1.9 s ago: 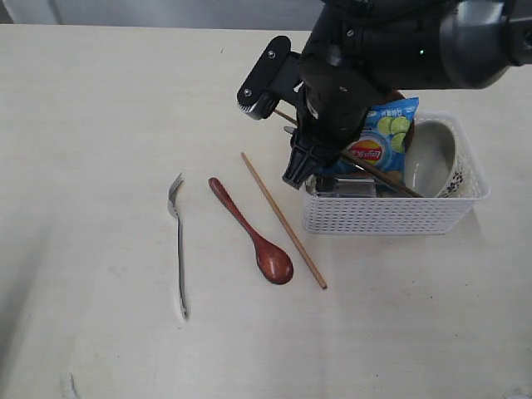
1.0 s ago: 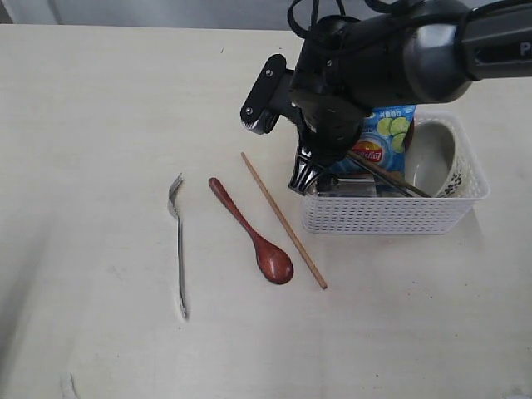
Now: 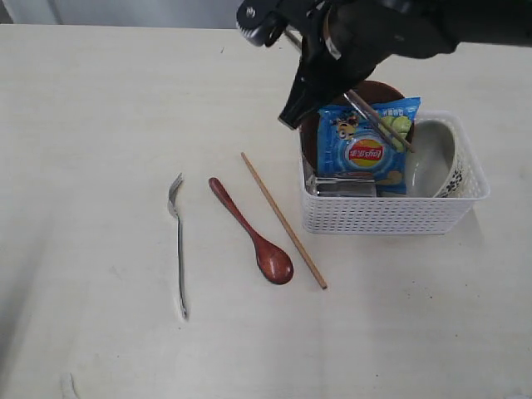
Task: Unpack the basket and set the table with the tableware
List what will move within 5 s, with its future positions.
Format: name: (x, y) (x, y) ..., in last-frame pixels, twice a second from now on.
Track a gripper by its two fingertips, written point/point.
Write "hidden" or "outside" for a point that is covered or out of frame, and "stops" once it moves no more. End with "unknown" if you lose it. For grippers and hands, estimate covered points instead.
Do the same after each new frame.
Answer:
steel table knife: (343, 90) (250, 71) (160, 170) (180, 223) (167, 235) (117, 238) (101, 249) (118, 248) (127, 246) stops
wooden chopstick: (349, 91) (260, 67) (168, 165) (181, 202) (172, 215) (125, 216) (108, 236) (126, 243) (152, 244) (163, 244) (163, 244)
robot's right gripper: (322, 72)/(327, 65) outside (139, 131)/(148, 131) (172, 180)/(180, 178) (156, 186)/(164, 185) (105, 178)/(114, 179) (99, 206)/(108, 207) (111, 196)/(119, 198) (102, 197)/(133, 197) (134, 216)/(159, 204) (167, 218)/(183, 209)

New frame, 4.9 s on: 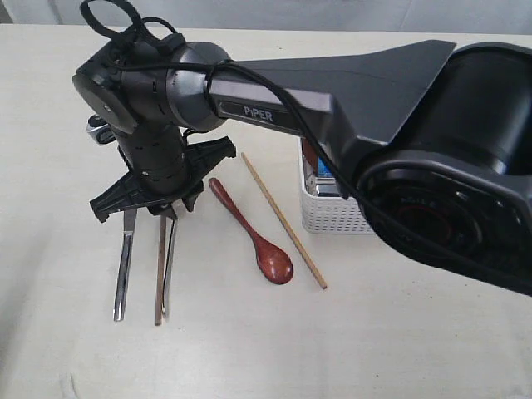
steel table knife: (127, 246) (127, 246) (127, 246) (127, 246) (123, 246) (115, 247) (114, 247) (114, 247) (114, 247) (114, 247) (127, 233)
wooden chopstick: (163, 244) (163, 244) (163, 244) (163, 244) (164, 239) (167, 232) (217, 192) (269, 156) (275, 164) stops
steel fork: (170, 245) (170, 245) (209, 231) (211, 230) (214, 227) (218, 224) (222, 220) stops
robot's right gripper: (171, 216)/(186, 207) (167, 218)/(183, 210) (208, 208)/(222, 199) (185, 198)/(212, 183) (149, 257)/(177, 239) (160, 249)/(164, 247) (217, 147)/(221, 145) (261, 159)/(271, 153) (194, 188)/(222, 174) (97, 281)/(129, 264) (133, 263)/(143, 258)

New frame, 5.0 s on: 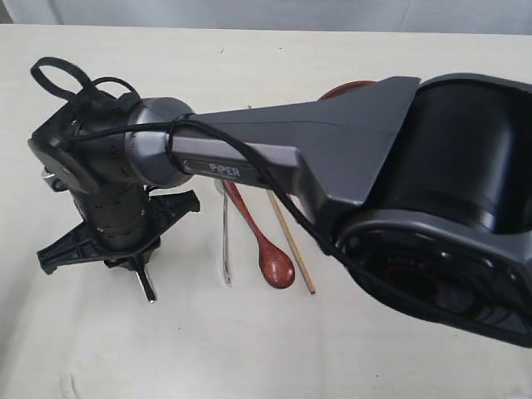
steel table knife: (127, 233) (105, 256) (90, 274) (103, 266) stops
steel fork: (225, 218) (225, 218) (225, 218) (225, 218) (225, 218) (225, 218) (224, 216) (220, 196) hidden (181, 213) hidden
robot's right gripper: (133, 263)/(143, 258) (124, 292)/(135, 291) (80, 298)/(92, 299) (87, 293)/(101, 294) (107, 259)/(151, 260) (197, 213)/(227, 209) (221, 242)/(236, 240) (222, 226)/(224, 226) (190, 244)/(191, 243) (190, 188)/(191, 186) (225, 230)/(225, 215)

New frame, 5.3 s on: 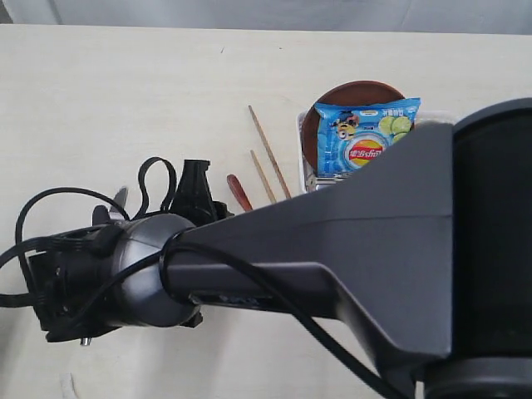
steel fork: hidden hidden (177, 236) (169, 239) (156, 243) (142, 248) (130, 257) (129, 264) stops
robot's right gripper: (225, 246)/(226, 212) (152, 246)/(176, 218) (165, 264)/(178, 229) (162, 251)/(174, 217) (172, 242)/(174, 238) (174, 233)/(178, 232) (127, 246)/(131, 246) (126, 250)/(130, 250) (117, 233)/(160, 233) (212, 48)/(223, 48) outside

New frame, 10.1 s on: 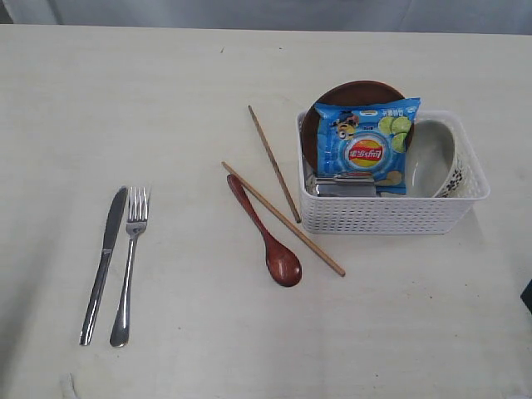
white patterned bowl: (432, 160) (432, 160) (432, 160) (432, 160) (432, 160) (432, 160) (443, 144) (457, 125) (471, 90) (486, 52) (424, 35)
blue chip bag: (365, 146) (365, 146) (365, 146) (365, 146) (365, 146) (365, 146) (369, 134) (373, 119) (385, 114) (400, 109) (392, 113)
white plastic basket: (392, 173) (392, 173) (392, 173) (392, 173) (392, 173) (392, 173) (400, 166) (409, 158) stops
brown round plate: (357, 133) (357, 133) (357, 133) (357, 133) (357, 133) (357, 133) (363, 130) (371, 127) stops
shiny steel cup: (343, 186) (343, 186) (343, 186) (343, 186) (343, 186) (343, 186) (357, 182) (375, 176) stops
robot's left gripper: outside outside outside (347, 95)/(388, 113) (435, 140)/(479, 154) (444, 149)/(488, 161) (479, 144)/(482, 145) (506, 122)/(509, 123) outside outside (450, 30)/(452, 32)

